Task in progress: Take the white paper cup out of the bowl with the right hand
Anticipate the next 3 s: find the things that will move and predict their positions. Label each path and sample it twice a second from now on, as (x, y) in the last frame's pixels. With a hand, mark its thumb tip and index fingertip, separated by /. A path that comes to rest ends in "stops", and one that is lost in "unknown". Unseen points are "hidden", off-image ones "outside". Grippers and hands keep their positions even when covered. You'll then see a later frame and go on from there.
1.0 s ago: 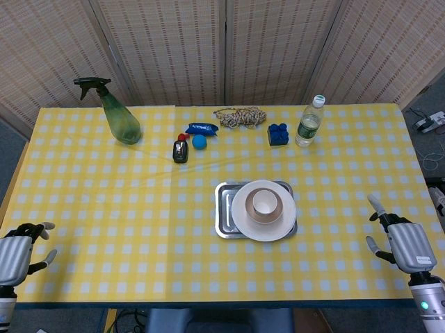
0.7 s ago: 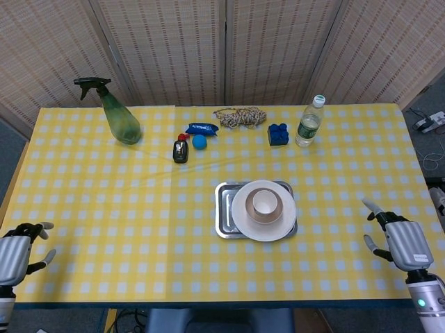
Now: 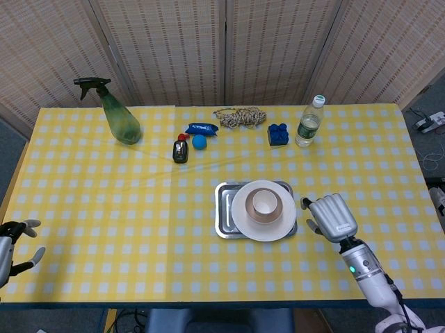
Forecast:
white paper cup: (264, 203) (264, 203) (264, 203) (265, 200) (255, 206) (216, 223) (205, 224)
left hand: (44, 248)/(40, 223) (35, 248)/(29, 222) (31, 248)/(25, 221) (30, 248)/(23, 221) (29, 247)/(22, 221) (12, 243)/(2, 220) (1, 241)/(0, 219)
right hand: (308, 221)/(303, 207) (279, 220)/(273, 205) (272, 213)/(268, 201) (268, 212)/(265, 201) (259, 217)/(255, 207) (220, 233)/(216, 223) (210, 231)/(204, 222)

